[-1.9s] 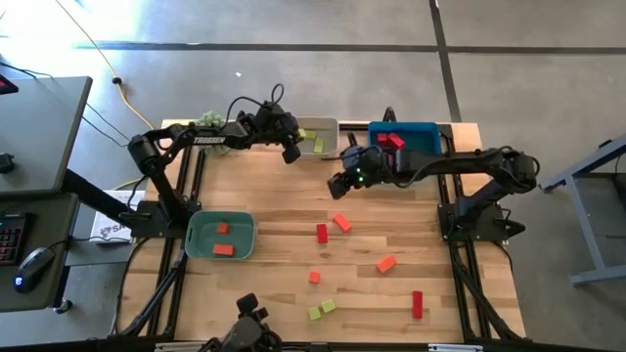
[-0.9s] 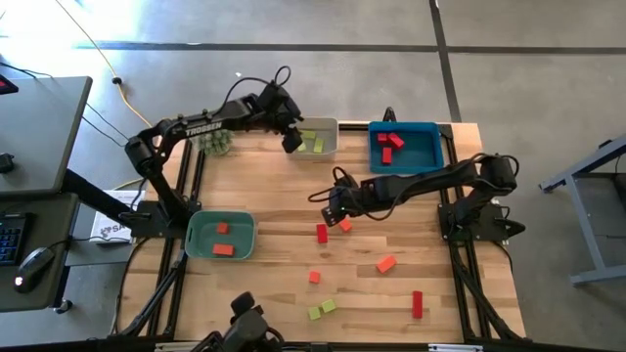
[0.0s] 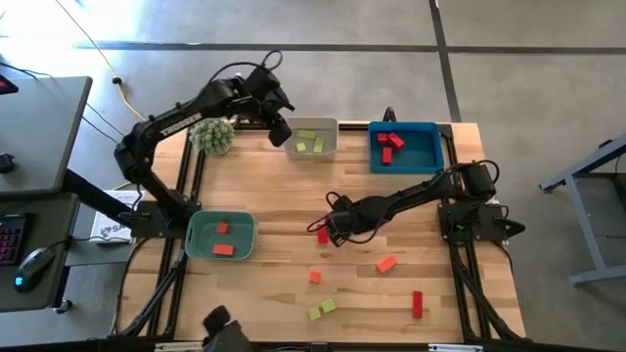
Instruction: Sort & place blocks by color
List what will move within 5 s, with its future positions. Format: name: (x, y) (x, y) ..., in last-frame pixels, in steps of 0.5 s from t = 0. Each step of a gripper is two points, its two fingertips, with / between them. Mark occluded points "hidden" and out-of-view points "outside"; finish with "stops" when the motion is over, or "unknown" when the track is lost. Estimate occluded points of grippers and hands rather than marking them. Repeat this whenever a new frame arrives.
orange rectangular block: hidden hidden hidden (292, 175) (284, 160) (277, 150) (272, 145) (272, 141) (271, 138) (271, 135) (261, 147)
robot's left gripper: (280, 118)/(287, 128) (252, 112)/(261, 123) (242, 118)/(250, 129) (252, 128)/(254, 142) (262, 132)/(261, 147) (266, 130)/(265, 145) (266, 130)/(265, 145) (267, 128)/(266, 143) (270, 127)/(269, 142) (273, 132)/(272, 140) (261, 145)/(261, 151)
robot's right gripper: (341, 225)/(350, 217) (343, 225)/(348, 221) (325, 212)/(328, 207) (297, 182)/(300, 176) (287, 168)/(289, 161) (277, 157)/(279, 150) (273, 150)/(275, 143) (275, 146)/(277, 139) (272, 145)/(274, 139) (274, 144)/(276, 137) (277, 151)/(282, 139)

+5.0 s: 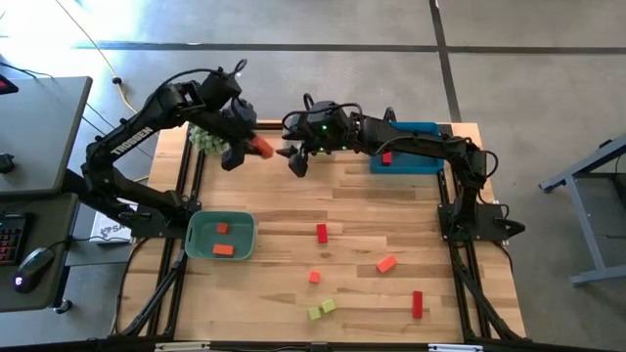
orange rectangular block: (261, 147) (246, 186) (235, 215) (237, 226) (236, 225) (241, 235) stops
robot's left gripper: (261, 145)/(261, 151) (245, 185)/(244, 192) (231, 213)/(232, 220) (232, 222)/(233, 229) (232, 221)/(232, 228) (232, 217)/(232, 232) stops
robot's right gripper: (277, 151)/(282, 139) (294, 166)/(299, 154) (303, 183)/(308, 170) (309, 199)/(316, 188) (308, 199)/(319, 190) (308, 209)/(321, 203) (312, 220)/(325, 215) (315, 231)/(328, 226) (317, 239)/(329, 234) (321, 236)/(327, 234) (331, 206)/(337, 203)

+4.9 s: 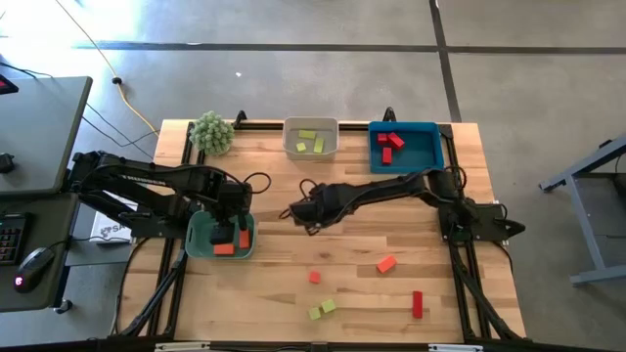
robot's left gripper: (233, 217)/(232, 231) (233, 210)/(236, 224) (236, 209)/(241, 222) (243, 192)/(250, 204) (266, 169)/(275, 179) (274, 158)/(282, 168) (279, 154)/(288, 164) (283, 152)/(292, 160) (285, 160)/(292, 170) (293, 203)/(297, 219) (307, 248)/(304, 266)
robot's right gripper: (328, 215)/(333, 212) (350, 165)/(355, 161) (374, 139)/(379, 134) (400, 145)/(405, 141) (400, 152)/(406, 149) (399, 152)/(410, 147) (397, 153)/(407, 149) (397, 143)/(407, 139) (387, 148)/(397, 145) (376, 177)/(386, 173) (372, 196)/(382, 193)

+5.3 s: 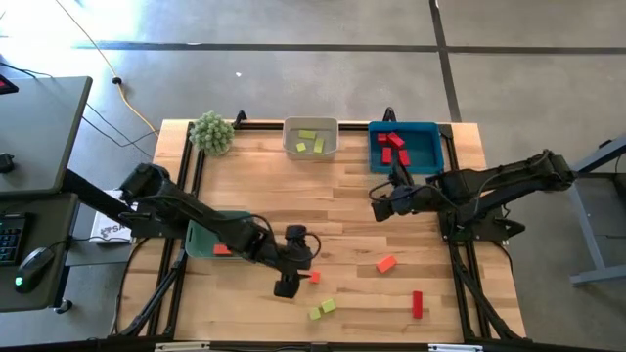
robot's left gripper: (313, 258)/(310, 275) (318, 263)/(316, 279) (318, 267)/(315, 283) (319, 270)/(316, 284) (314, 269)/(313, 276) (284, 230)/(286, 237) (237, 217)/(241, 223) (222, 225)/(226, 231) (220, 228)/(226, 235) (215, 230)/(224, 241) (221, 228)/(230, 241)
robot's right gripper: (372, 204)/(382, 200) (370, 210)/(380, 205) (371, 209)/(381, 204) (372, 208)/(381, 204) (372, 209)/(381, 204) (374, 211)/(383, 206) (380, 226)/(388, 219) (396, 255)/(406, 249) (409, 282)/(422, 279) (408, 302)/(420, 300) (412, 305)/(424, 302)

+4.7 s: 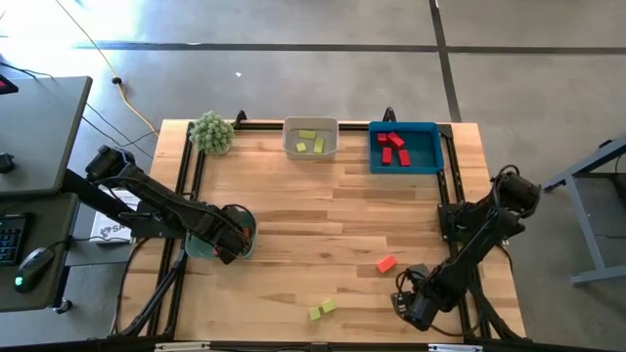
long red block: hidden hidden hidden hidden (394, 187) (391, 169) (388, 151) (391, 154) stops
robot's left gripper: (215, 230)/(224, 242) (224, 227)/(232, 239) (240, 206)/(250, 220) (264, 199)/(273, 212) (269, 201)/(278, 213) (269, 201)/(278, 213) (269, 201)/(278, 213) (269, 201)/(278, 213) (268, 205)/(278, 217) (269, 224)/(278, 237) (286, 245)/(293, 262)
robot's right gripper: (411, 306)/(424, 304) (413, 304)/(425, 302) (416, 304)/(420, 303) (400, 281)/(404, 280) (388, 206)/(391, 204) (405, 147)/(410, 145) (394, 138)/(398, 136) (391, 148)/(395, 145) (388, 148)/(397, 142) (375, 140)/(385, 134) (365, 152)/(375, 147)

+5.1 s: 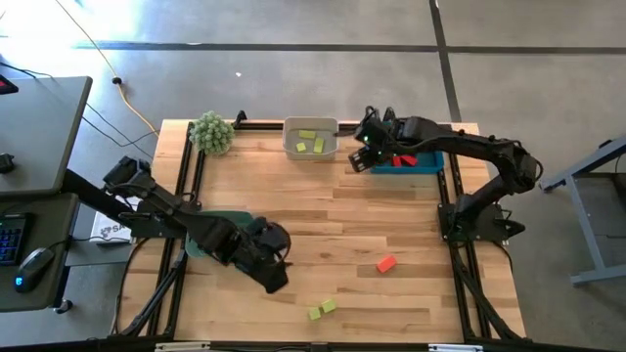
robot's left gripper: (285, 247)/(292, 264) (289, 266)/(294, 284) (294, 278)/(299, 297) (307, 290)/(311, 308) (311, 293)/(315, 311) (313, 301)/(316, 319) (312, 301)/(315, 319) (315, 301)/(317, 317) (314, 307)/(314, 314) (315, 270)/(315, 277) (321, 216)/(323, 223)
robot's right gripper: (363, 157)/(373, 152) (356, 175)/(367, 171) (353, 182)/(364, 179) (352, 183)/(363, 179) (352, 182)/(363, 178) (352, 182)/(363, 179) (350, 187)/(361, 183) (349, 191)/(360, 186) (350, 196)/(361, 191) (355, 207)/(365, 200) (377, 215)/(384, 204)

